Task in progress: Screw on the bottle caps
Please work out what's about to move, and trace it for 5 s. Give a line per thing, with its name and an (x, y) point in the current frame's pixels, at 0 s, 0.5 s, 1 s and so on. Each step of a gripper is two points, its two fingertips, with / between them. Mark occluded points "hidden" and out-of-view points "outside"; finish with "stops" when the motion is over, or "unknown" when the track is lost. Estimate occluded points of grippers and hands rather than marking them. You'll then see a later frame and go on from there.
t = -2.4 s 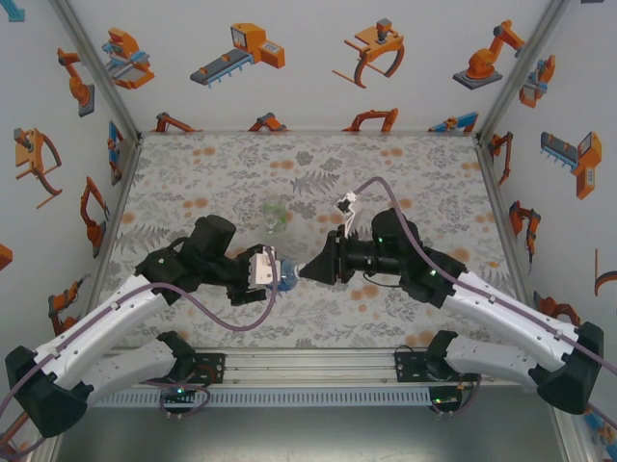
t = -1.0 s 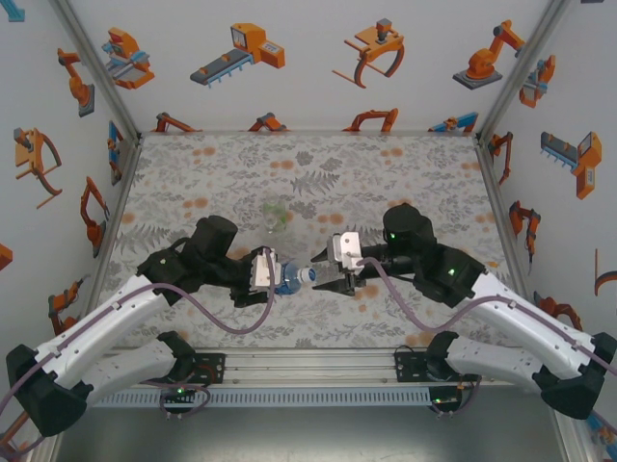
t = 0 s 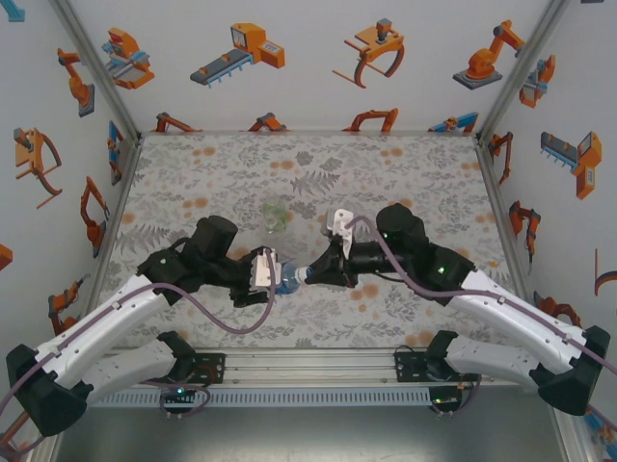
robot's right gripper: (303, 265)/(304, 261) (307, 251)/(313, 254) (307, 245)/(321, 240) (308, 282)/(306, 254) (304, 282)/(301, 265) (300, 275)/(300, 262) (306, 249)/(312, 252) (308, 238)/(322, 241) (307, 268)/(310, 243) (305, 282)/(302, 261) (304, 279)/(302, 265)

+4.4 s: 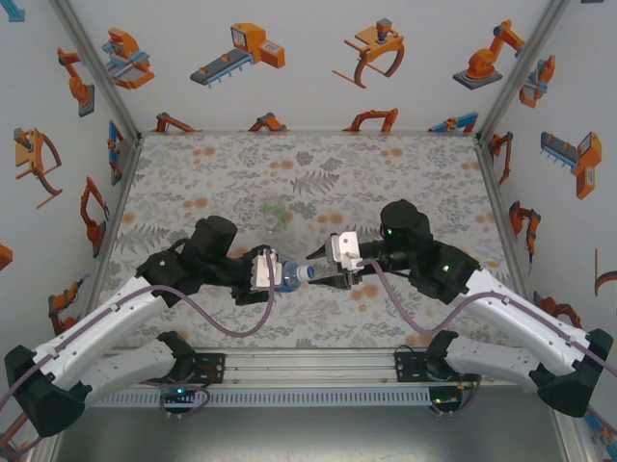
robot's right gripper: (306, 281)/(303, 259) (304, 280)/(302, 266) (302, 258)/(307, 250) (309, 245)/(316, 249) (312, 244)/(323, 234) (307, 283)/(304, 259) (304, 284)/(301, 265) (300, 261)/(301, 258) (311, 248)/(316, 251) (313, 235)/(325, 234) (305, 274)/(306, 251)

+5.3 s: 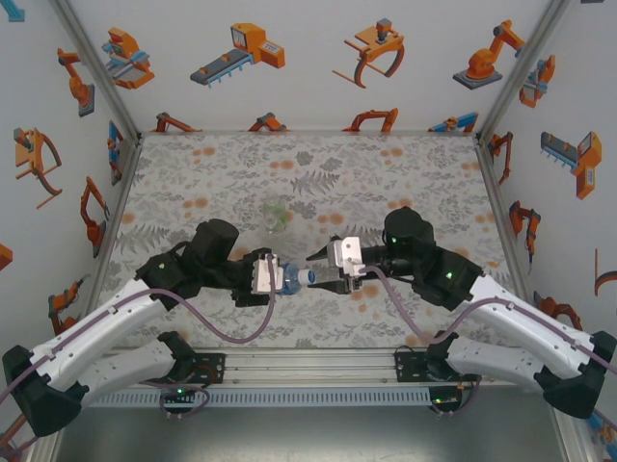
blue-labelled bottle: (286, 279) (286, 279) (286, 279) (285, 278) (284, 277) (286, 274) (290, 272) (291, 265) (290, 258) (310, 243) (344, 213)
white and blue cap: (308, 277) (308, 277) (308, 277) (305, 275) (303, 273) (305, 270) (309, 266) (307, 254) hidden hidden hidden
robot's left gripper: (283, 272)/(282, 296) (283, 273)/(281, 297) (283, 272)/(281, 297) (283, 272)/(281, 297) (282, 272)/(281, 296) (279, 270)/(279, 294) (282, 269)/(282, 292) (285, 263)/(287, 286) (283, 255)/(288, 276) (280, 240)/(288, 269) (266, 224)/(280, 250)
robot's right gripper: (306, 284)/(303, 261) (304, 286)/(302, 270) (306, 287)/(304, 267) (304, 286)/(302, 267) (301, 275)/(302, 261) (308, 250)/(315, 251) (311, 239)/(320, 246) (308, 227)/(317, 233) (308, 226)/(315, 231) (322, 216)/(329, 222) (350, 184)/(361, 186)

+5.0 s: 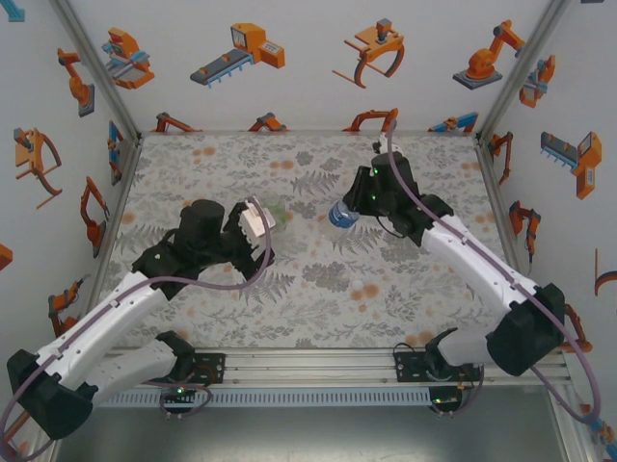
blue-labelled bottle: (344, 213) (362, 185) (365, 185) (366, 185) (366, 186) hidden (366, 186) stops
clear bottle: (276, 238) (276, 238) (276, 238) (276, 238) (276, 238) (276, 238) (276, 238) (276, 237) (277, 235) (293, 232) (307, 249)
robot's left gripper: (265, 224)/(280, 250) (254, 217)/(273, 240) (245, 210)/(265, 232) (243, 209)/(265, 231) (240, 207)/(262, 229) (227, 202)/(254, 223) (214, 197)/(246, 216) (214, 197)/(246, 216) (215, 197)/(247, 217) (243, 207)/(267, 236) (272, 231)/(276, 270)
robot's right gripper: (350, 183)/(361, 185) (357, 158)/(368, 157) (361, 158)/(371, 157) (359, 161)/(372, 159) (362, 152)/(379, 150) (328, 186)/(343, 181) (277, 225)/(291, 209) (257, 225)/(269, 210) (258, 225)/(270, 212) (282, 221)/(294, 205) (301, 248)/(305, 224)

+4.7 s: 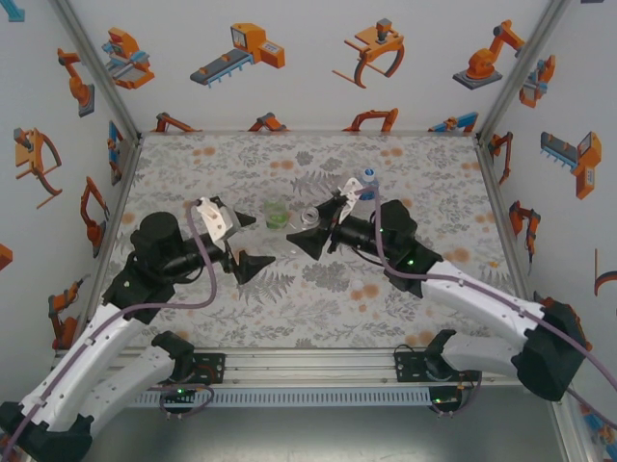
clear bottle: (303, 231) (309, 261) (311, 263) (312, 261) (314, 260) (297, 247) (270, 219) (265, 219) stops
robot's left gripper: (256, 214)/(273, 248) (287, 244)/(283, 285) (313, 251)/(306, 287) (319, 256)/(312, 286) (319, 261)/(313, 285) (302, 247)/(303, 273) (252, 211)/(264, 230) (259, 225)/(268, 244) (255, 223)/(265, 242) stops
robot's right gripper: (292, 223)/(303, 204) (307, 262)/(304, 235) (313, 269)/(305, 240) (310, 264)/(305, 236) (312, 265)/(307, 236) (323, 251)/(329, 216) (321, 228)/(339, 216) (335, 255)/(354, 253) (348, 265)/(366, 265) (346, 270)/(363, 270) (346, 271)/(362, 271)

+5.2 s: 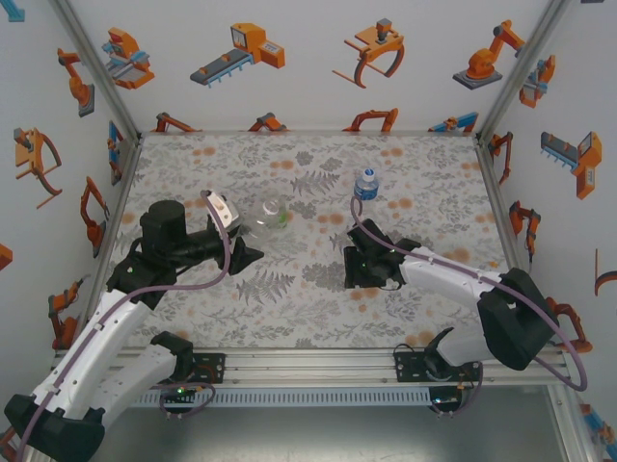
white and blue cap: (358, 284) (358, 284) (358, 284) hidden hidden hidden hidden hidden (317, 283) (317, 283) hidden
robot's right gripper: (346, 270)/(362, 270) (347, 269)/(362, 269) (347, 269)/(361, 269) (348, 270)/(358, 270) (349, 269)/(355, 269) (312, 262)/(317, 263) (307, 269)/(313, 270) (315, 268)/(327, 269) (307, 261)/(321, 259) (306, 270)/(319, 266) (308, 271)/(319, 268)

